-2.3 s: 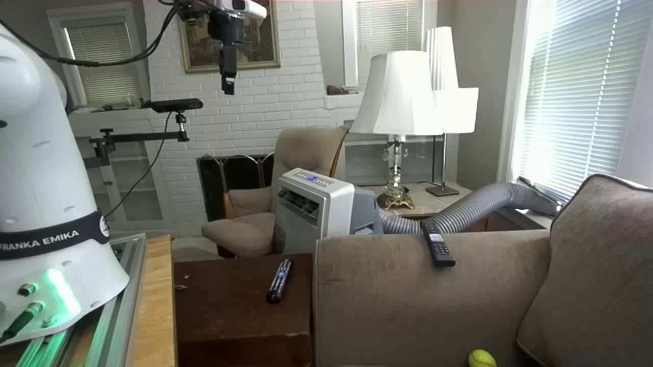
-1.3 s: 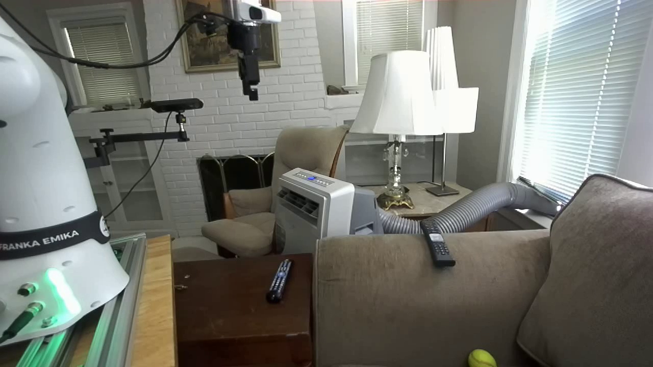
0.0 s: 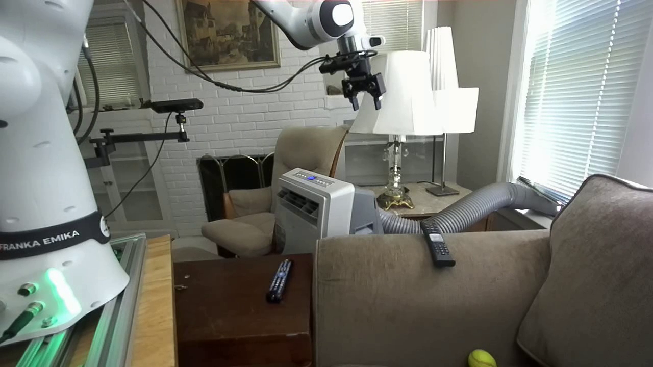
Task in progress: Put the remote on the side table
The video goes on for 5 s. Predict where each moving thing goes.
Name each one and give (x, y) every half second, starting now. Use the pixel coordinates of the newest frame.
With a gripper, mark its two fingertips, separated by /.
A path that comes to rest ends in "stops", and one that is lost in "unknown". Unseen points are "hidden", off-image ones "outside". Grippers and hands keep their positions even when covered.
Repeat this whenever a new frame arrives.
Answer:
gripper: (378, 109)/(358, 110) (418, 106)/(395, 113) (426, 109)/(402, 116) (437, 120)/(409, 129) (457, 144)/(426, 155) (481, 162)/(448, 175) (477, 173)/(444, 185) (471, 177)/(438, 188) (460, 199)/(425, 204) (458, 225)/(422, 227) (454, 229)/(420, 230)

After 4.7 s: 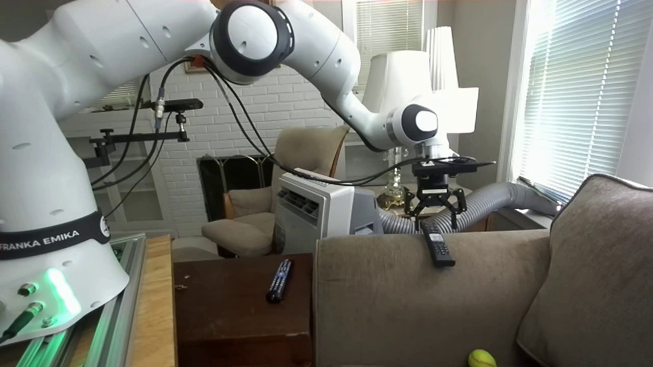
gripper: (454, 229)/(420, 231) (453, 231)/(420, 231) (451, 233)/(419, 233) (457, 230)/(425, 231) (455, 239)/(423, 240) (451, 238)/(420, 239) (451, 238)/(420, 238) (456, 237)/(425, 238) (455, 238)/(424, 240) (451, 242)/(424, 243) (446, 244)/(429, 245)

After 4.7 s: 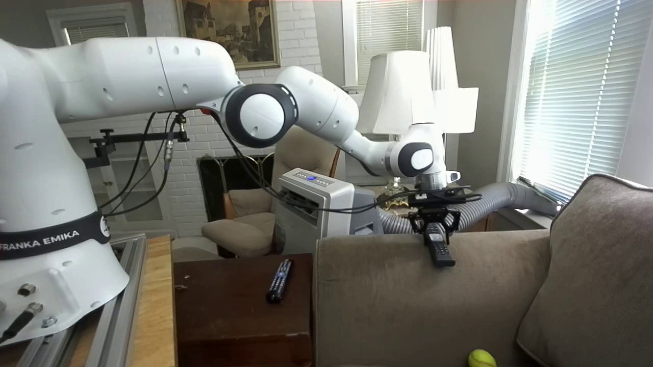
black phone-like remote: (438, 244) (439, 243) (443, 217) (446, 190) (435, 181) (421, 177) (408, 174) (399, 174) (381, 187) (349, 201) (310, 216)
gripper: (448, 243)/(427, 244) (447, 243)/(429, 244) (454, 219)/(435, 220) (459, 193)/(439, 194) (447, 185)/(427, 186) (435, 181)/(415, 181) (418, 177)/(397, 178) (414, 178)/(393, 178) (394, 192)/(374, 191) (360, 203)/(340, 201) (318, 219)/(299, 218)

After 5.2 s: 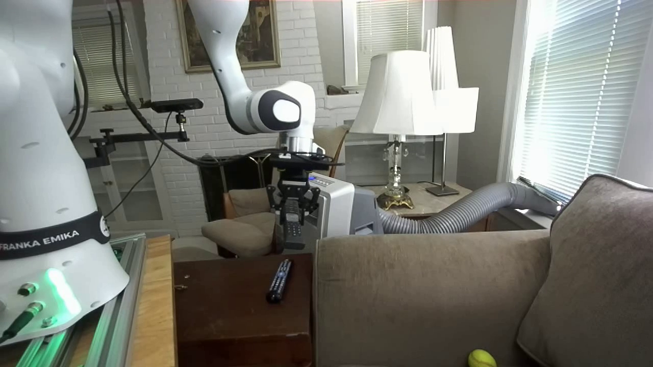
black phone-like remote: (293, 223) (274, 226) (274, 226) (255, 235) (253, 246) (254, 255) (251, 261) (248, 266) (245, 268) (251, 275) (255, 277)
gripper: (303, 224)/(284, 224) (283, 227)/(265, 226) (284, 228)/(266, 227) (262, 235)/(245, 234) (263, 244)/(245, 244) (264, 257)/(248, 257) (254, 262)/(237, 263) (259, 264)/(243, 265) (254, 264)/(239, 266) (260, 268)/(246, 272) (265, 272)/(252, 276)

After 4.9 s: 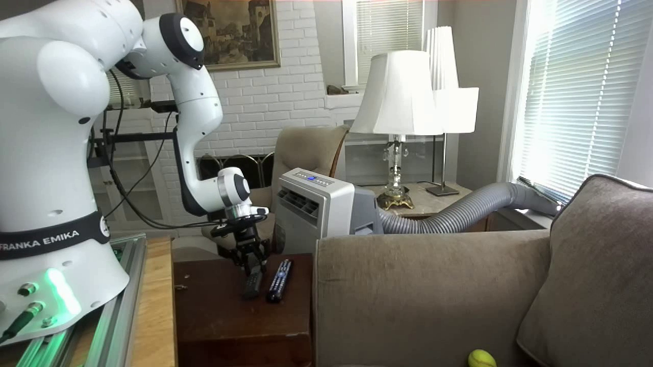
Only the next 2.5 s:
gripper: (264, 271)/(250, 275) (268, 275)/(255, 279) (272, 270)/(253, 276) (269, 248)/(245, 254) (279, 227)/(255, 227) (290, 209)/(268, 206)

